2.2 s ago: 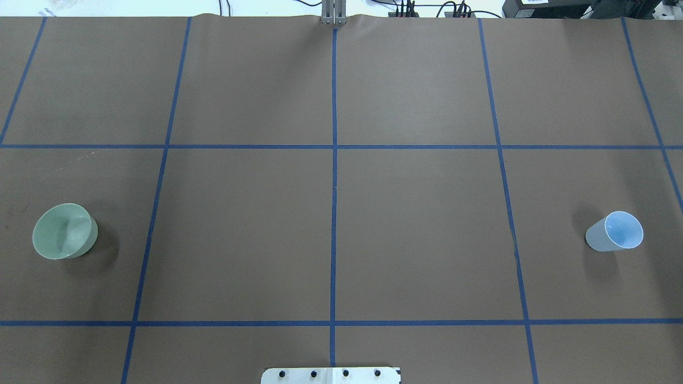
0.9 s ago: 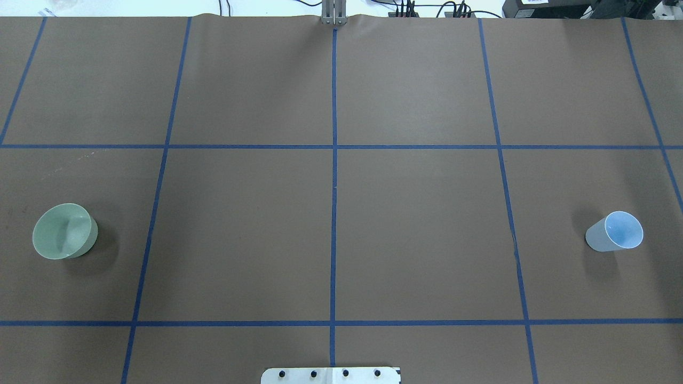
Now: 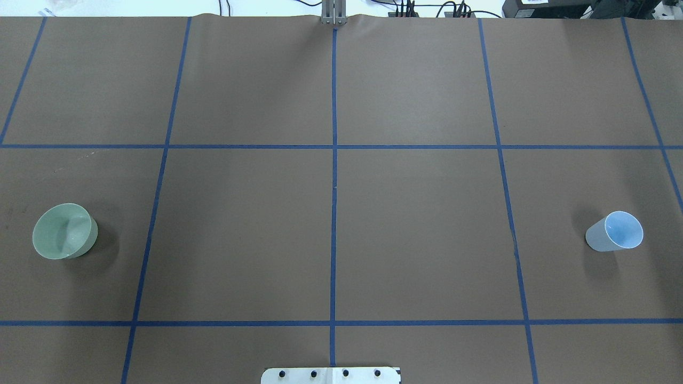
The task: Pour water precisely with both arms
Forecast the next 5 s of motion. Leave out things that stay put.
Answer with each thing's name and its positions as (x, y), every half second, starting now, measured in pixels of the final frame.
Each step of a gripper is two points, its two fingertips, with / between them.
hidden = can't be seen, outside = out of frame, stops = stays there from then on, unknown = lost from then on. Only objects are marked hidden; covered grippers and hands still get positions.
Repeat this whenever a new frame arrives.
pale green bowl: (65, 231) (65, 231) (65, 231) (65, 231) (66, 231) (69, 230) (73, 215) (97, 162) (200, 124) (293, 132) (325, 146)
robot's left gripper: outside outside/(16, 202) (15, 223)/(55, 219) (27, 228)/(65, 224) (38, 232)/(58, 230) (47, 232)/(49, 232) (44, 229)/(46, 229) (68, 170)/(69, 170) (176, 135)/(177, 134) (276, 146)/(277, 146) (305, 163)/(306, 163)

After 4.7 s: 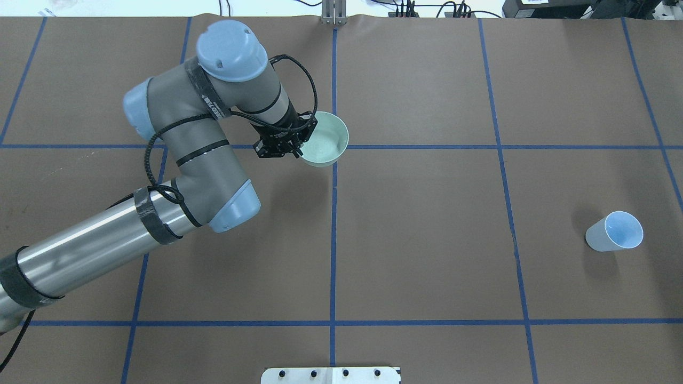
pale green bowl: (322, 139) (327, 153) (331, 165) stops
robot's left gripper: (295, 153)/(296, 152) (308, 170)/(309, 170) (305, 179)/(321, 170) (278, 146)/(315, 122) (257, 141)/(296, 114) (247, 144)/(286, 117) (237, 150)/(276, 123) (189, 166)/(231, 144) (176, 169)/(219, 148) (169, 169)/(213, 151) (132, 180)/(178, 172)
robot's right gripper: outside outside outside outside outside outside outside outside (652, 216)/outside (617, 235)/(666, 242) (614, 245)/(662, 250)

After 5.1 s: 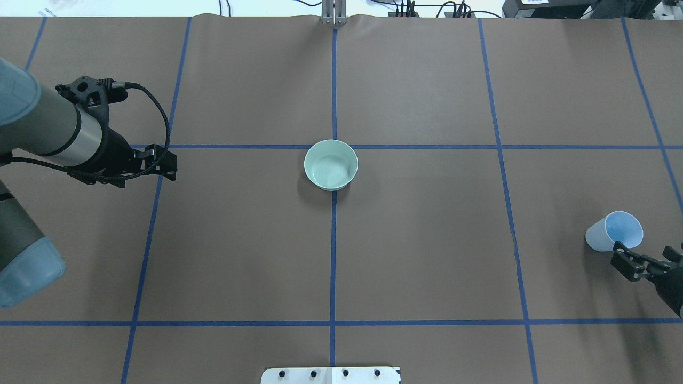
robot's right gripper: (616, 245)/(663, 250) (617, 247)/(661, 250) (611, 250)/(654, 251) (607, 250)/(651, 251) (599, 251)/(642, 250) (597, 250)/(640, 249) (604, 245)/(648, 243) (598, 239)/(642, 237) (593, 229)/(637, 226) (594, 223)/(639, 221) (592, 219)/(637, 216)

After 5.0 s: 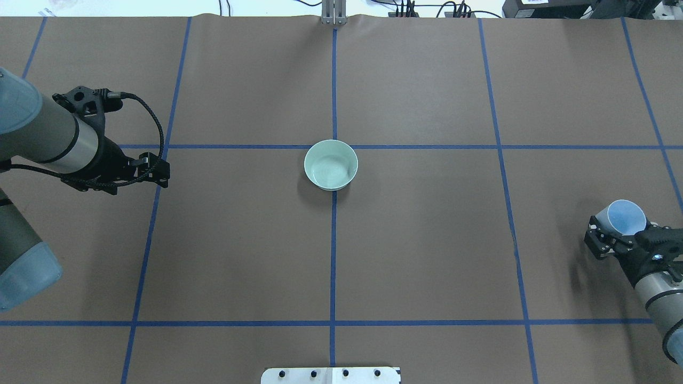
light blue cup: (619, 221) (620, 219) (620, 215) (618, 196) (560, 161) (477, 142) (416, 142) (393, 154) (369, 165) (354, 174) (353, 176)
robot's left gripper: (118, 188)/(164, 183) (119, 189)/(165, 183) (119, 189)/(165, 183) (119, 188)/(166, 182) (119, 183)/(166, 178) (78, 166)/(125, 171) (24, 148)/(71, 160) (14, 146)/(62, 157) (10, 145)/(58, 157) (6, 143)/(54, 155) (4, 142)/(52, 154)
robot's right gripper: (592, 219)/(637, 216) (591, 220)/(635, 217) (592, 216)/(626, 214) (589, 200)/(621, 197) (530, 169)/(558, 158) (452, 154)/(478, 139) (394, 158)/(421, 143) (355, 186)/(381, 169) (340, 191)/(365, 172) stops

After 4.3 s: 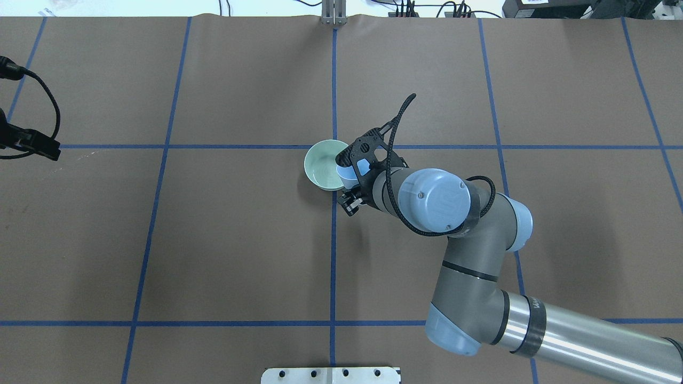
robot's left gripper: (7, 143)/(55, 155) (5, 143)/(53, 154) (2, 142)/(50, 154) outside/(48, 152) outside/(43, 148) stops

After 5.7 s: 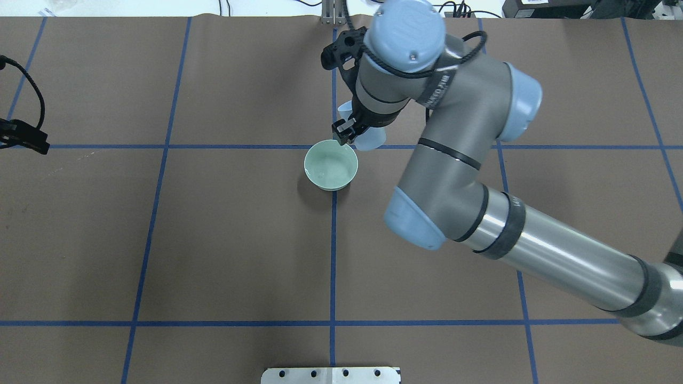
light blue cup: (363, 126) (450, 88) (583, 69) (639, 91) (682, 113) (670, 135) (656, 148) (647, 156) (639, 163) (633, 169) (631, 171)
robot's left gripper: outside/(44, 149) outside/(44, 149) outside/(45, 149) outside/(47, 148) (1, 138)/(49, 144) (4, 137)/(53, 142) stops
robot's right gripper: (350, 140)/(378, 122) (428, 99)/(460, 87) (562, 76)/(603, 71) (647, 86)/outside (661, 115)/outside (636, 140)/(672, 142) (627, 150)/(662, 151) (614, 159)/(647, 160) (609, 164)/(641, 164) (605, 169)/(636, 169) (604, 172)/(635, 172)

